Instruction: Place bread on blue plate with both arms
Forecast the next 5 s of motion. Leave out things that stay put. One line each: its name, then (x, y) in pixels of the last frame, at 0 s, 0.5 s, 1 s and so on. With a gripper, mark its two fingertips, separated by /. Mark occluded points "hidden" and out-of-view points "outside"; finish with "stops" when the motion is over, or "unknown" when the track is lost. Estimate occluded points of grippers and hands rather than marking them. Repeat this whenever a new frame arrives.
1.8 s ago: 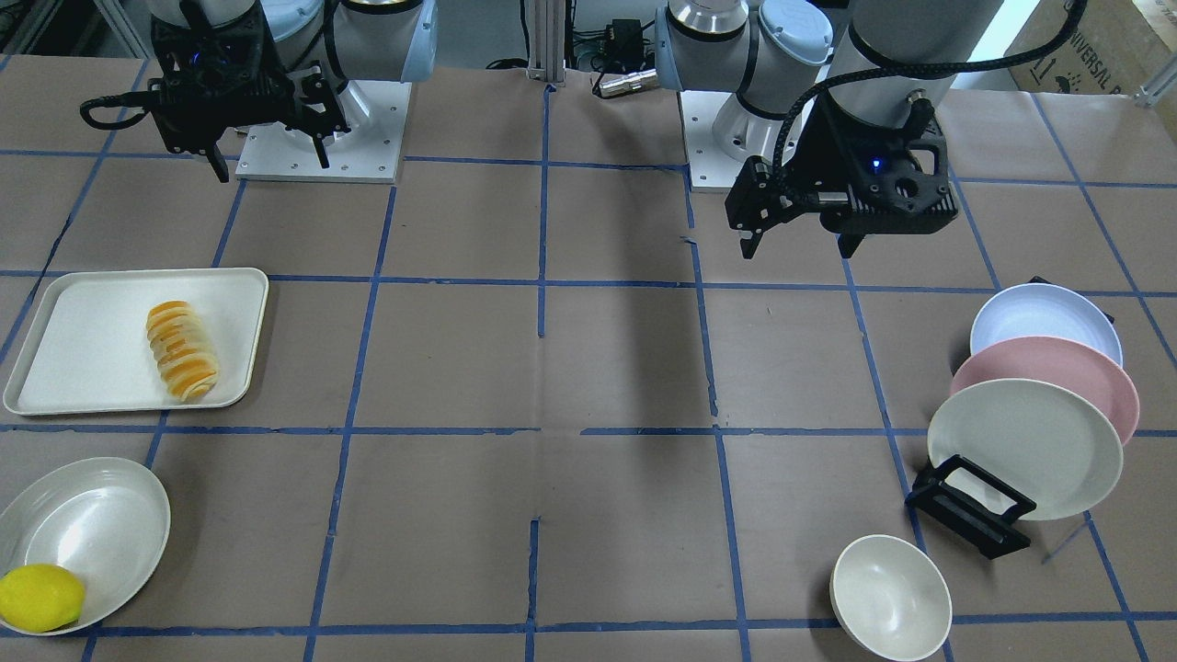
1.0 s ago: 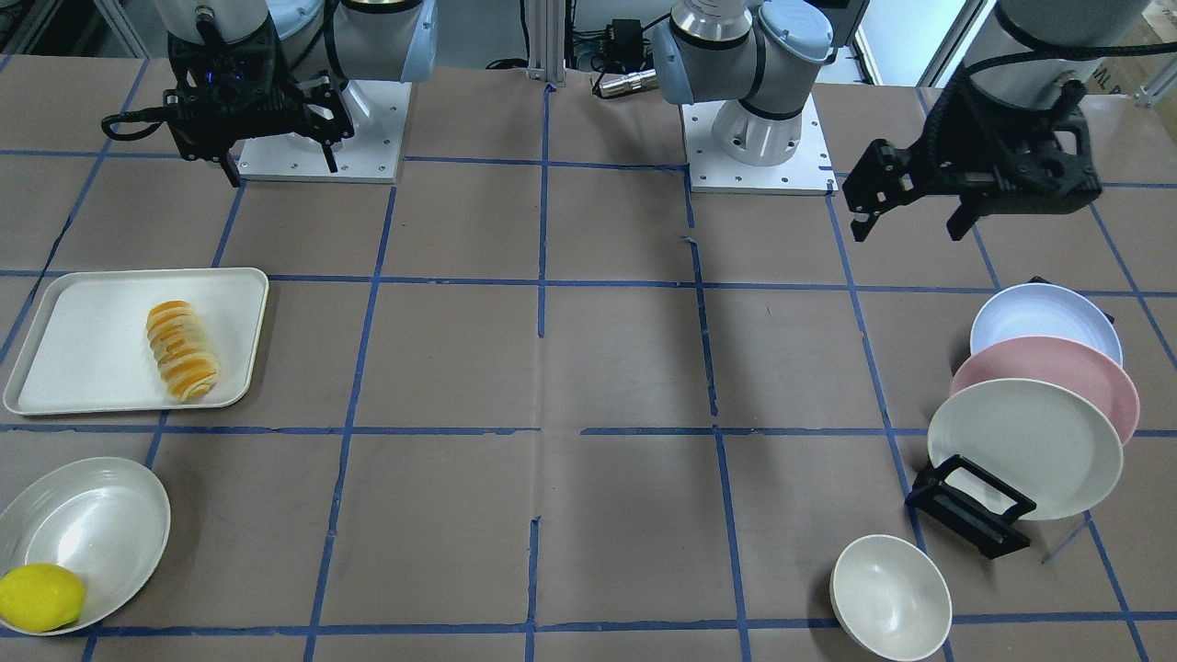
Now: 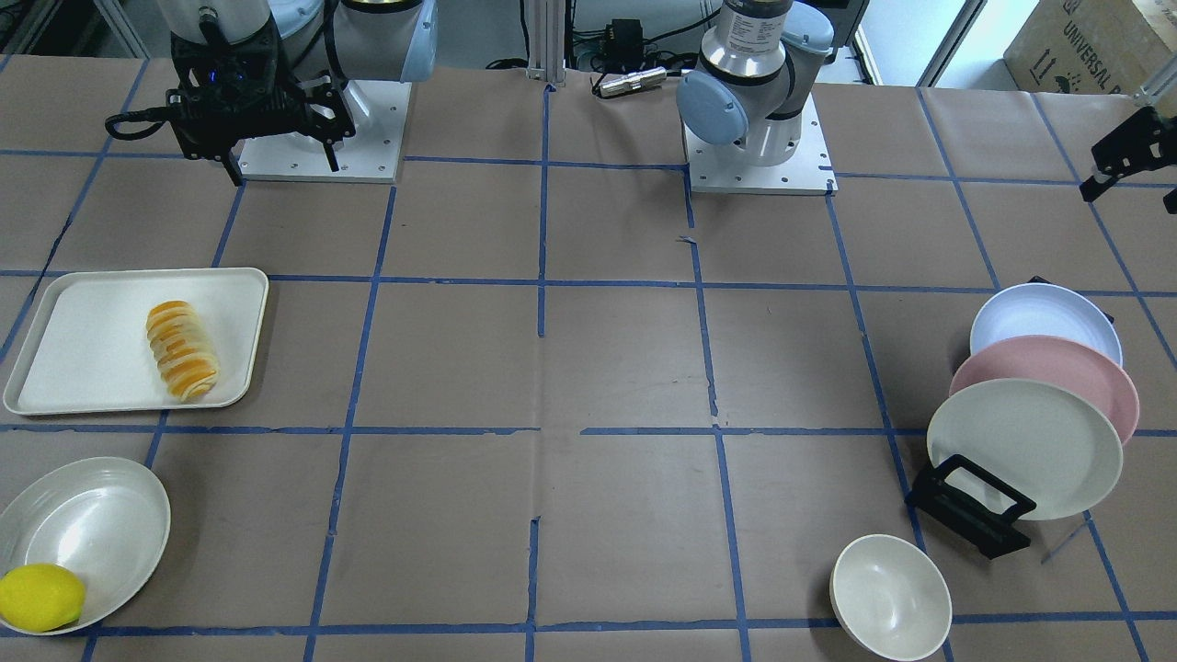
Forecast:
striped bread roll: (180, 349) (180, 349) (180, 349) (180, 349) (180, 349) (180, 349) (180, 349) (184, 345) (187, 341) (191, 337) (195, 309)
blue plate: (1046, 340) (1046, 340) (1046, 340) (1046, 339) (1045, 338) (1046, 336) (1078, 335) (1042, 311) (1003, 287) (964, 263) (792, 298)
robot's left gripper: (1163, 209)/(1086, 198) outside/(1134, 258) outside/(1137, 317) (1150, 370)/(1109, 352) (1125, 377)/(1090, 360) (1105, 376)/(1097, 372) (1143, 365)/(1139, 364) outside outside (1058, 296)/(1053, 293) (839, 333)/(834, 330)
robot's right gripper: (331, 169)/(244, 182) (332, 169)/(245, 182) (310, 188)/(228, 214) (222, 209)/(147, 244) (202, 252)/(132, 285) (200, 285)/(137, 318) (204, 292)/(143, 325) (201, 309)/(138, 342) (192, 323)/(143, 347) (182, 310)/(174, 314) (176, 274)/(169, 277)

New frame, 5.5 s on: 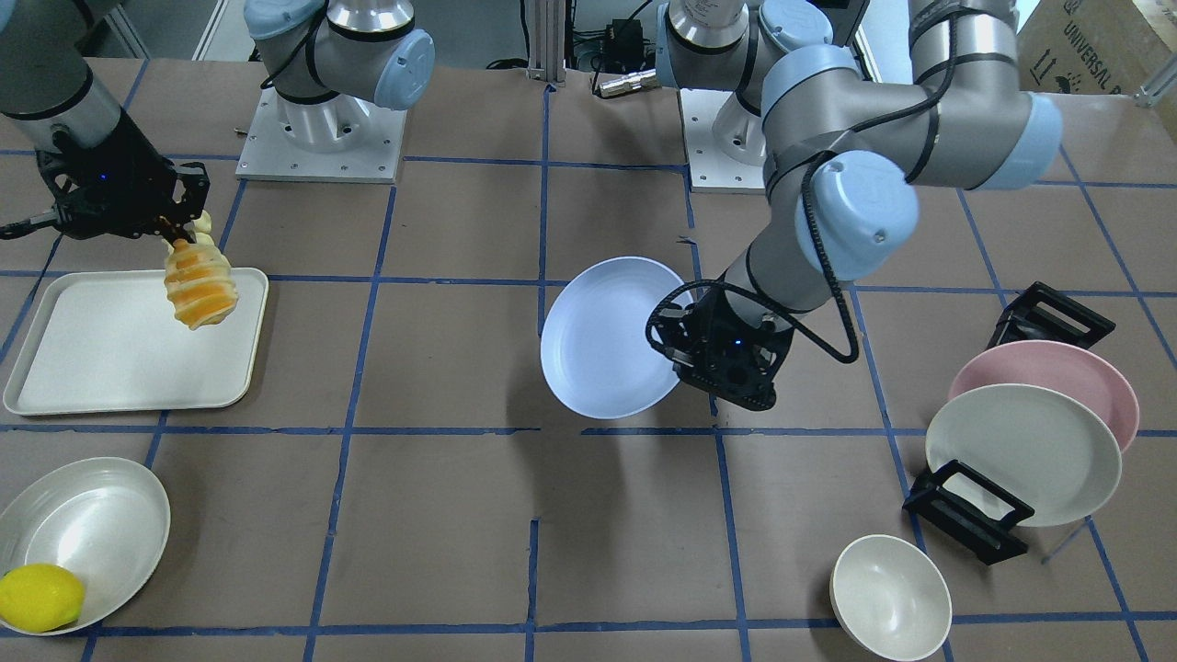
striped bread roll: (199, 279) (264, 276) (317, 289) (398, 322) (486, 359) (532, 383) (550, 398) stops
blue plate: (614, 336) (566, 367) (549, 403) (554, 409) (563, 409) stops
robot's left gripper: (686, 367)/(682, 365) (628, 395)/(623, 394) (599, 420)/(591, 417) (663, 422)/(604, 401) (780, 340)/(701, 323) (842, 251)/(757, 238) (870, 238)/(780, 232) (869, 250)/(780, 245) stops
robot's right gripper: (191, 244)/(182, 246) (259, 237)/(252, 238) (318, 248)/(311, 249) (380, 271)/(373, 272) (480, 307)/(473, 308) (559, 350)/(552, 351) (565, 372)/(519, 375) (503, 364)/(426, 374) (335, 284)/(249, 298) (242, 200)/(152, 205) (245, 161)/(156, 167)

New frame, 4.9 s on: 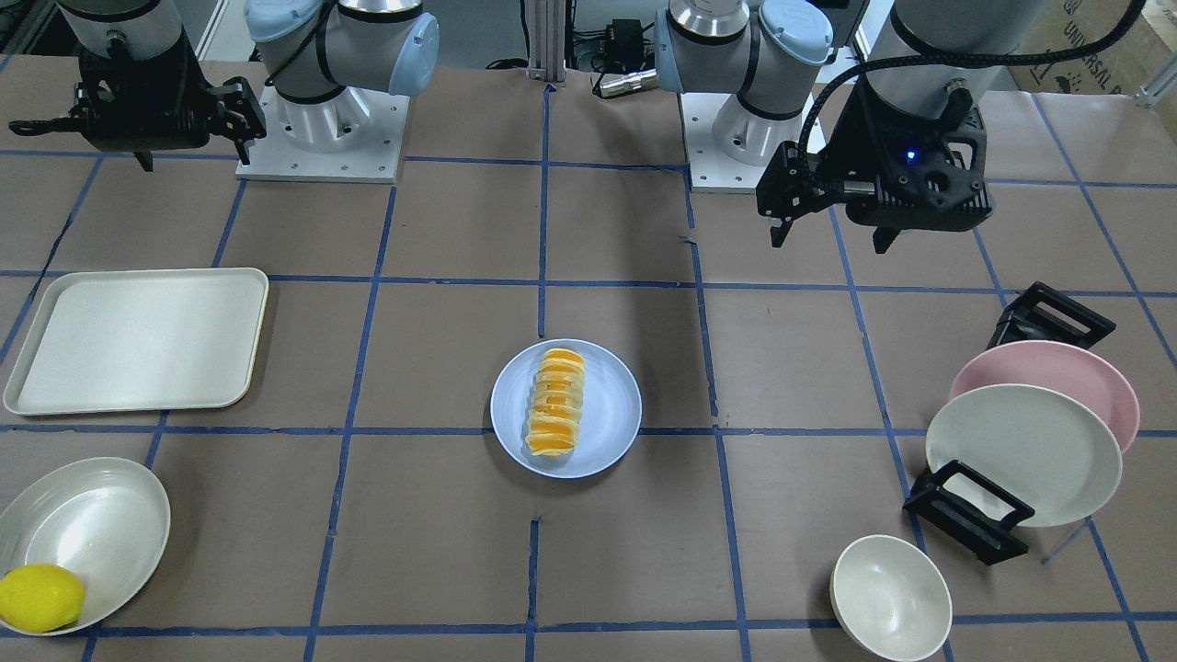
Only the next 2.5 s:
robot's right gripper: (241, 161)/(152, 167) (259, 162)/(173, 170) (281, 165)/(197, 176) (287, 172)/(200, 184) (344, 188)/(254, 196) (359, 193)/(270, 202)

